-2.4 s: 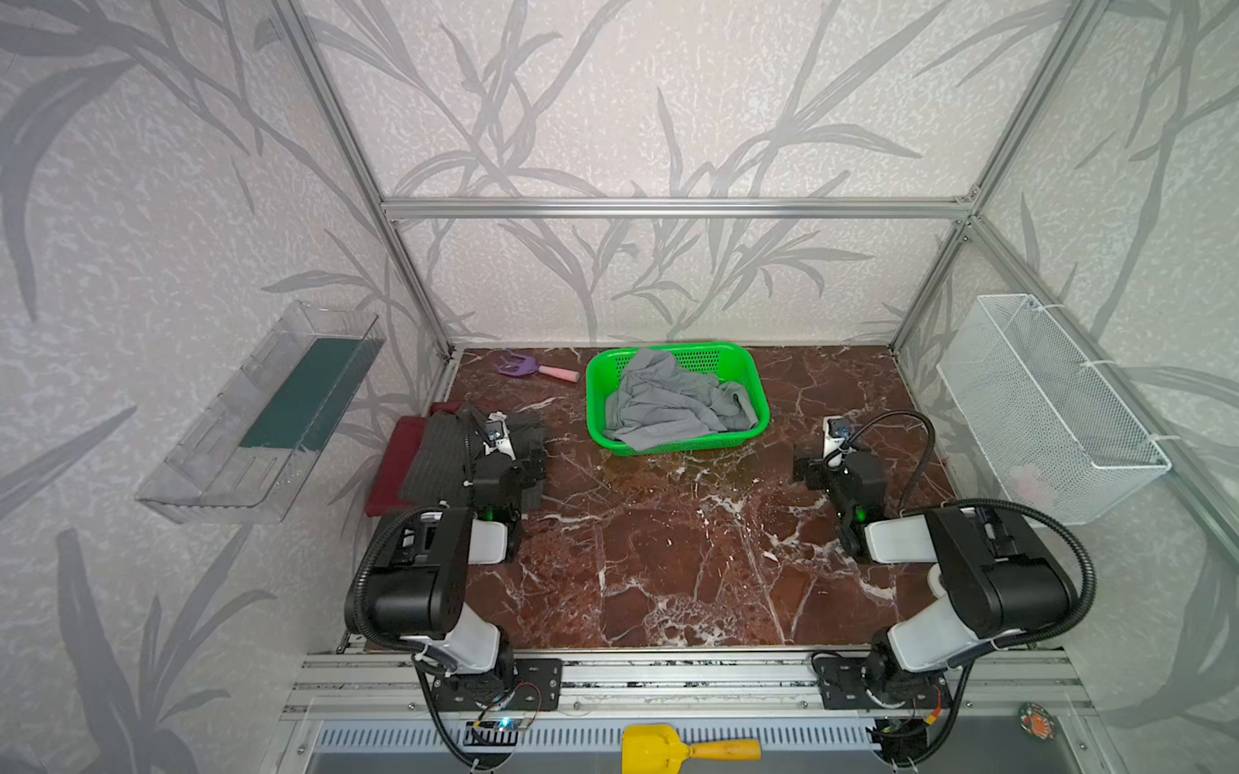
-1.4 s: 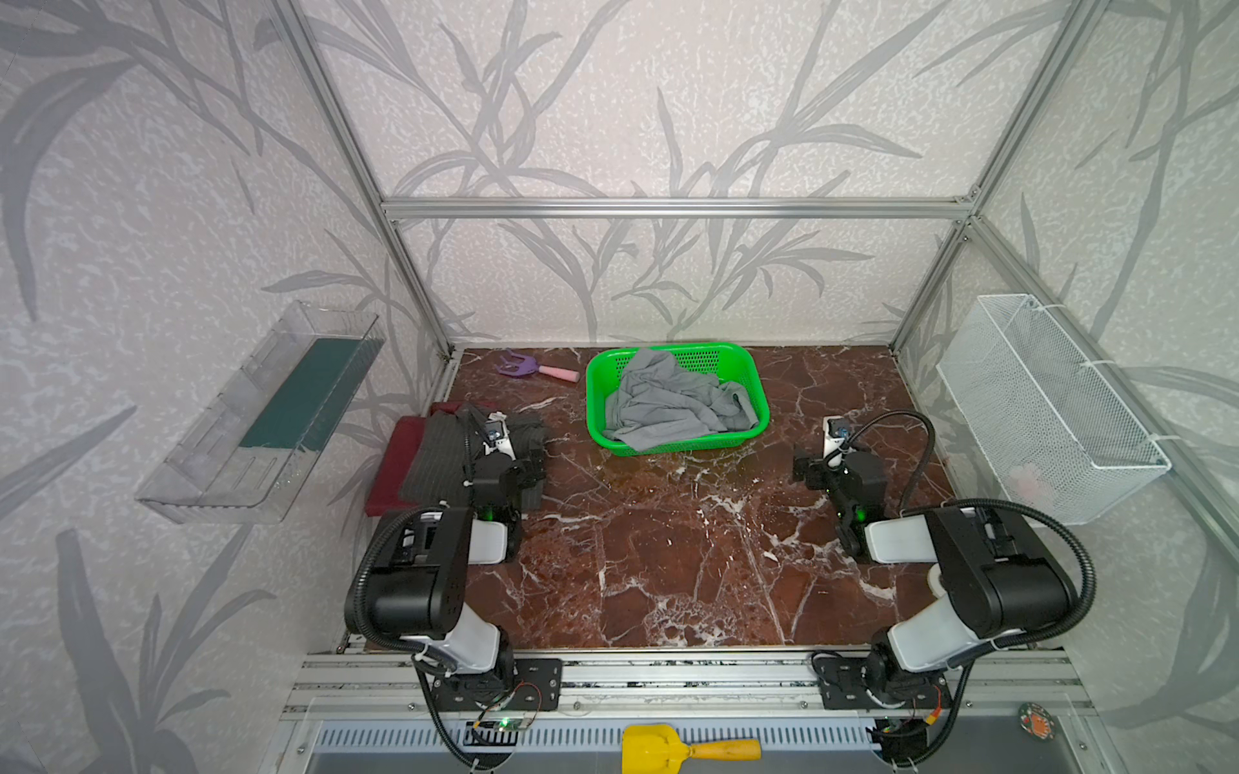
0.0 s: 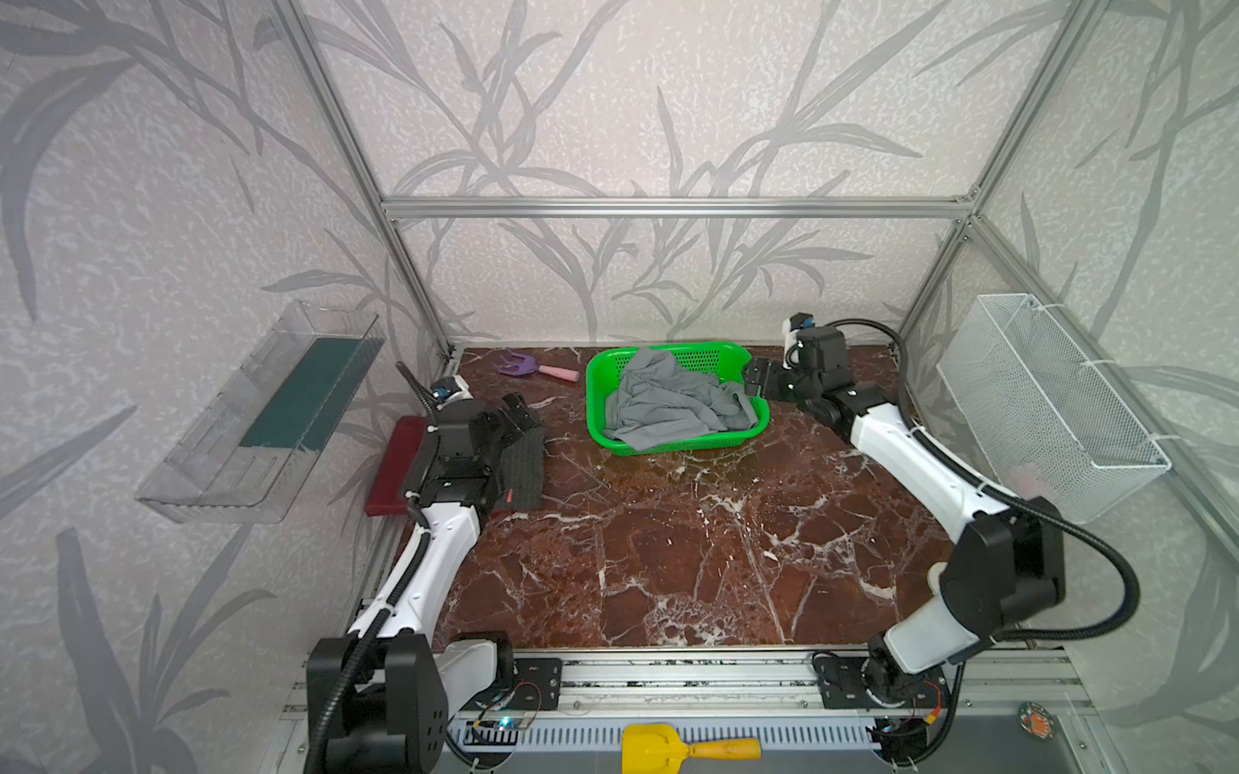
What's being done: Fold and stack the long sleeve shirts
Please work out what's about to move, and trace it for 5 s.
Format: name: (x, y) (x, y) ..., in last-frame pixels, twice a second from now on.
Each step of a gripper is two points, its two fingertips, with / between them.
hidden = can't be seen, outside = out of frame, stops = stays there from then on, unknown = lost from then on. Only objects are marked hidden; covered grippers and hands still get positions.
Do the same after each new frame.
grey long sleeve shirt: (672, 402) (671, 403) (672, 406) (703, 422) (773, 470) (801, 499) (765, 497) (726, 508) (671, 517) (616, 526) (606, 535)
green plastic basket: (676, 397) (675, 398) (675, 404) (688, 409) (723, 405) (743, 402) (743, 402) (744, 403) (745, 404) (745, 404) (759, 410)
left gripper: (507, 397)/(525, 406) (558, 409)/(573, 437) (597, 417)/(609, 446) (630, 406)/(637, 430) (666, 377)/(669, 401) (688, 397)/(685, 417) (689, 490)/(678, 501) (664, 494)/(657, 504) (602, 453)/(601, 461) (540, 412)/(544, 418) (547, 424)/(551, 429)
right gripper: (745, 387)/(749, 364) (661, 425)/(663, 404) (680, 423)/(681, 414) (724, 407)/(726, 400) (789, 421)/(791, 415) (806, 430)/(808, 424) (751, 432)/(753, 426) (755, 432)/(758, 426) (781, 420)/(784, 413) (807, 408)/(811, 401) (823, 437)/(828, 430)

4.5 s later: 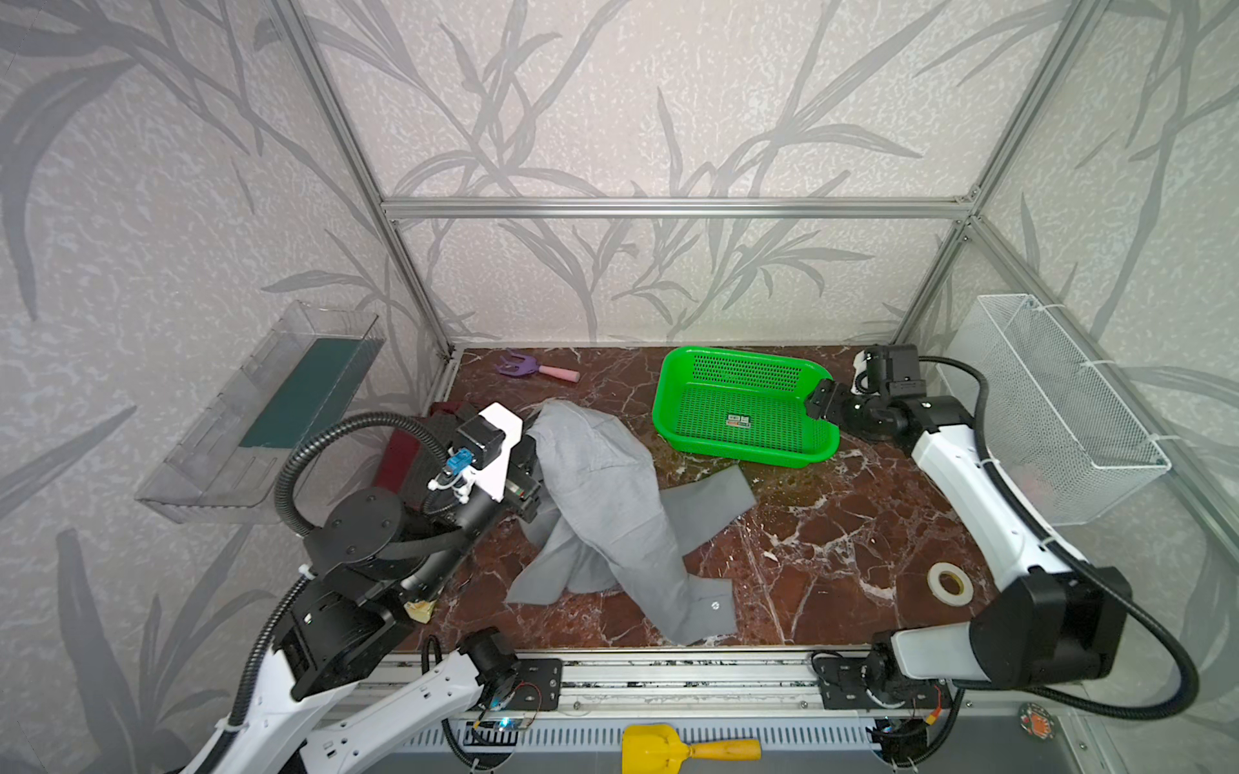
grey long sleeve shirt: (616, 526) (606, 535) (596, 544) (598, 547) (605, 548) (615, 539) (652, 468) (683, 372) (645, 402) (626, 413) (658, 420)
green plastic basket: (745, 404) (759, 410) (774, 415) (853, 425) (894, 418) (892, 409) stops
left gripper: (540, 412)/(544, 418) (547, 424)/(551, 429) (554, 435)/(558, 441) (578, 441)/(581, 447) (599, 443)/(603, 449) (619, 425)/(623, 430) (648, 329)/(652, 335) (654, 255)/(658, 261) (637, 273)/(641, 279) (597, 305)/(601, 311) (592, 364)/(596, 370)
right gripper: (807, 408)/(811, 401) (823, 437)/(828, 430) (839, 466)/(845, 459) (886, 493)/(893, 486) (903, 493)/(911, 487) (890, 480)/(900, 472) (838, 462)/(854, 451) (726, 476)/(732, 464) (652, 466)/(668, 457) (707, 414)/(709, 407) (787, 319)/(789, 312)

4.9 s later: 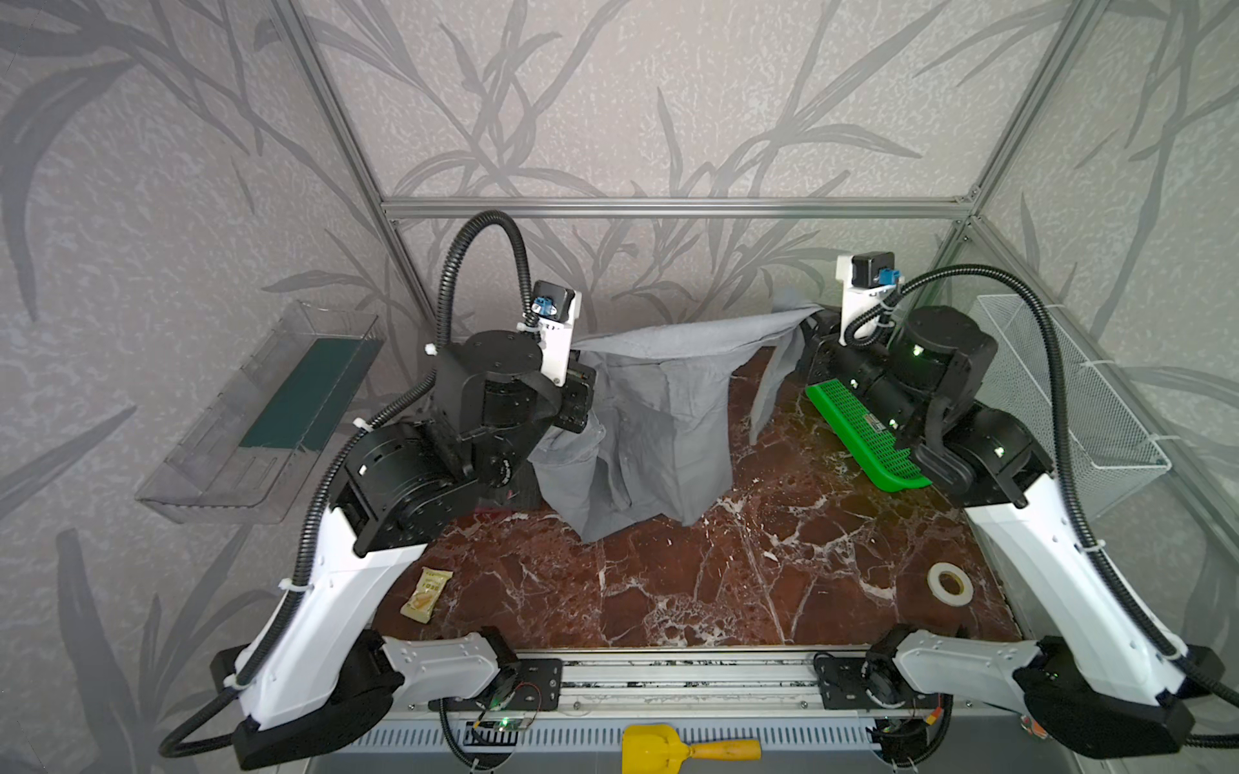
grey long sleeve shirt: (654, 418) (674, 430) (659, 455) (645, 480) (647, 481) (651, 482) (714, 445) (733, 442) (737, 449) (741, 457) (748, 465)
left gripper: (583, 350)/(587, 356) (629, 420)/(633, 428) (635, 392)/(639, 399) (641, 364)/(645, 370) (659, 362)/(663, 368) (664, 363)/(670, 373) (650, 429)/(651, 451) (684, 529)/(674, 541) (688, 537)/(682, 548) (681, 522)/(683, 534) (667, 536)/(690, 552)
right gripper: (807, 323)/(809, 315) (707, 304)/(709, 296) (728, 386)/(731, 376) (749, 468)/(753, 457) (688, 454)/(698, 441) (668, 432)/(674, 424) (735, 382)/(737, 377) (760, 370)/(762, 364) (768, 376)/(770, 370) (774, 383)/(776, 377) (786, 390)/(788, 384)

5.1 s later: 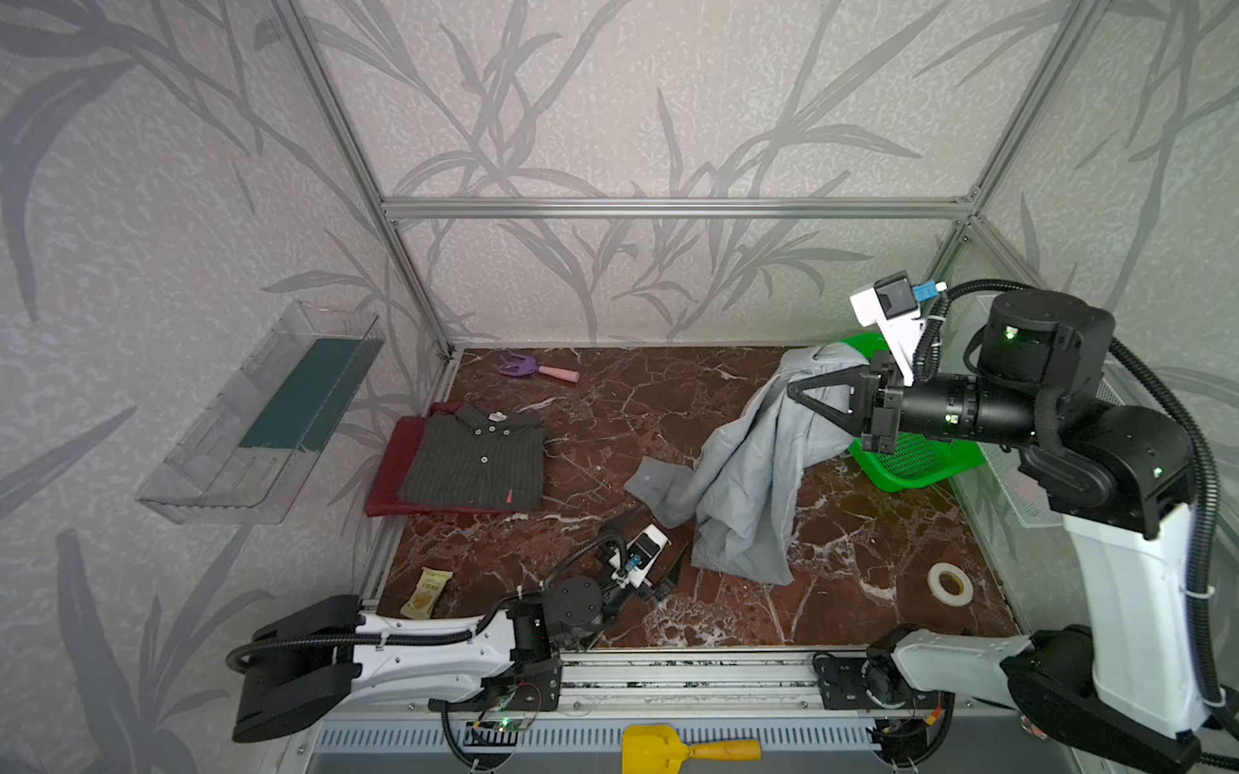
grey long sleeve shirt: (749, 466) (757, 476) (759, 478) (657, 473) (587, 461) (643, 450) (657, 467) (670, 483) (686, 493) stops
left gripper: (668, 530)/(691, 548) (683, 501)/(689, 507) (687, 499)/(691, 505) (544, 411)/(550, 414) (467, 333)/(474, 336) (641, 299)/(647, 305) (659, 324)/(669, 330) (678, 349)/(691, 355) (649, 405)/(657, 424) (607, 493)/(610, 524) (595, 541)/(600, 565)
right gripper: (786, 391)/(788, 385) (784, 404)/(786, 399) (784, 406)/(786, 401) (664, 409)/(666, 403) (624, 375)/(626, 369) (770, 370)/(772, 364) (787, 402)/(792, 394) (805, 434)/(811, 425) (814, 452)/(827, 441) (779, 449)/(796, 436) (755, 447)/(772, 432)

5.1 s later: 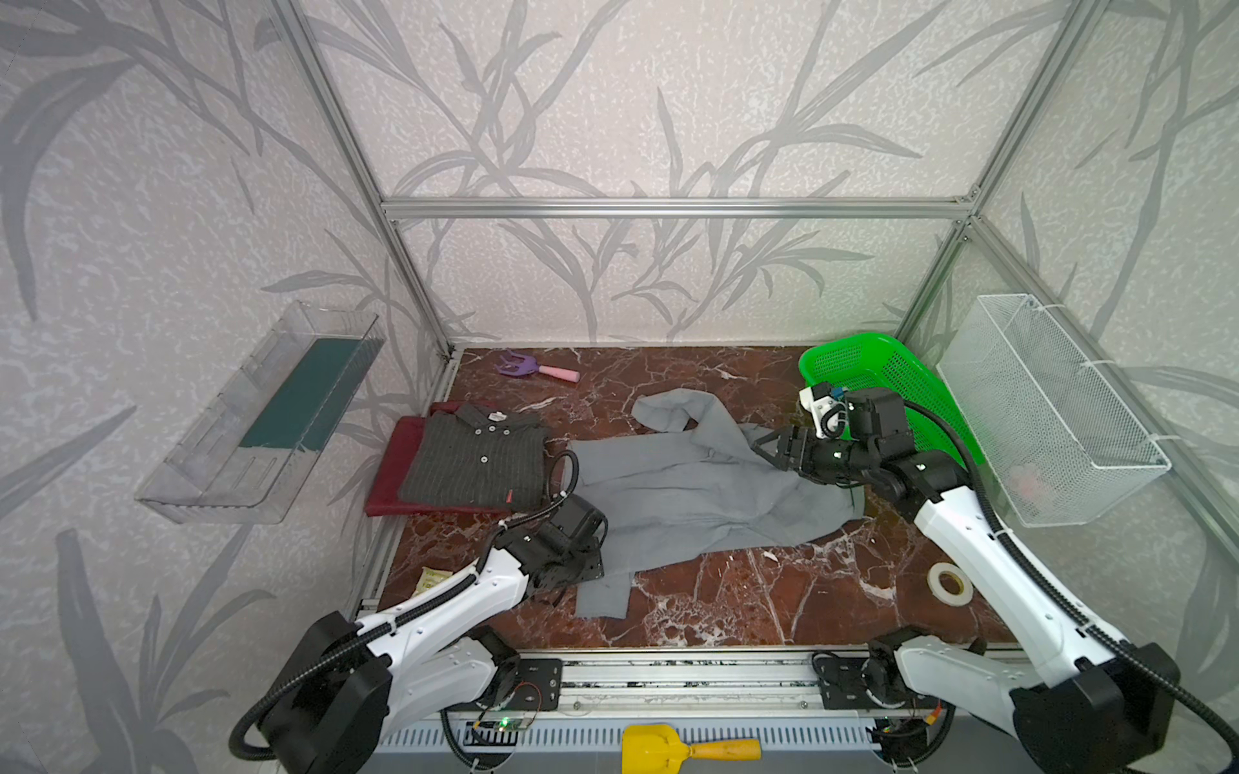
left gripper: (592, 550)/(598, 571) (596, 553)/(600, 567) (583, 544)/(585, 551) (560, 563)/(561, 571) (561, 569)/(563, 577) (565, 577)/(567, 584) (567, 577)/(569, 584) (571, 541)/(573, 548) (564, 521)/(566, 528) stops
right gripper: (751, 447)/(769, 432) (745, 447)/(763, 432) (699, 433)/(712, 416) (681, 418)/(681, 401) (687, 426)/(689, 418) (765, 344)/(769, 339) (757, 342)/(765, 325) (703, 428)/(714, 415) (636, 568)/(647, 555) (572, 639)/(575, 616) (556, 635)/(558, 621)

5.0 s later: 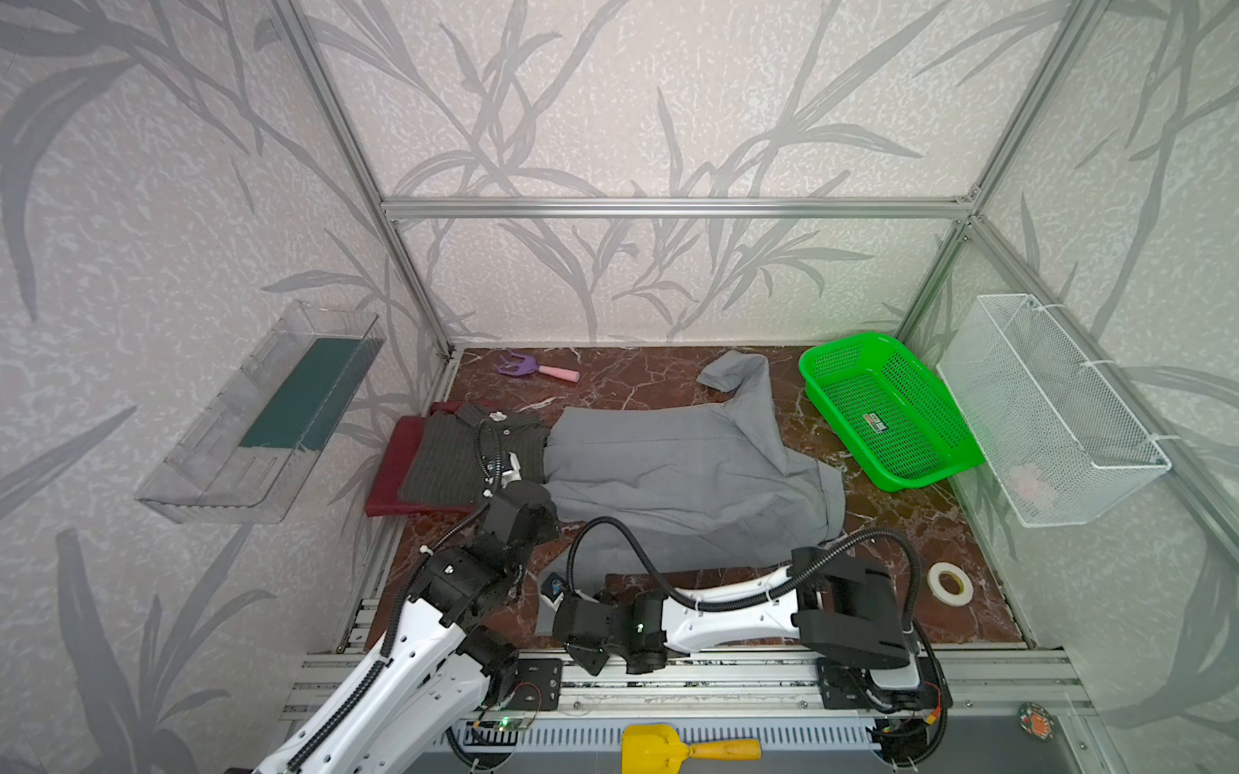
grey long sleeve shirt: (687, 488) (687, 490) (689, 486) (708, 472) (726, 459) (716, 482) (705, 497) (699, 500) (697, 493) (701, 478) (699, 468)
left gripper: (556, 519)/(558, 526) (554, 519)/(556, 526) (554, 515)/(556, 522) (554, 538)/(556, 546) (554, 561)/(556, 569) (558, 571)/(560, 579) (558, 579)/(560, 586) (555, 584)/(557, 592) (550, 563)/(552, 571) (542, 553)/(546, 559) (536, 532)/(540, 538)
right gripper: (556, 635)/(558, 621) (571, 621)/(573, 613) (730, 573)/(734, 567) (856, 470)/(861, 463) (982, 368)/(987, 360) (947, 418)/(953, 410) (894, 459)/(898, 453) (862, 459)/(866, 453) (819, 391)/(823, 385) (807, 333)/(811, 327) (792, 312)/(796, 306)

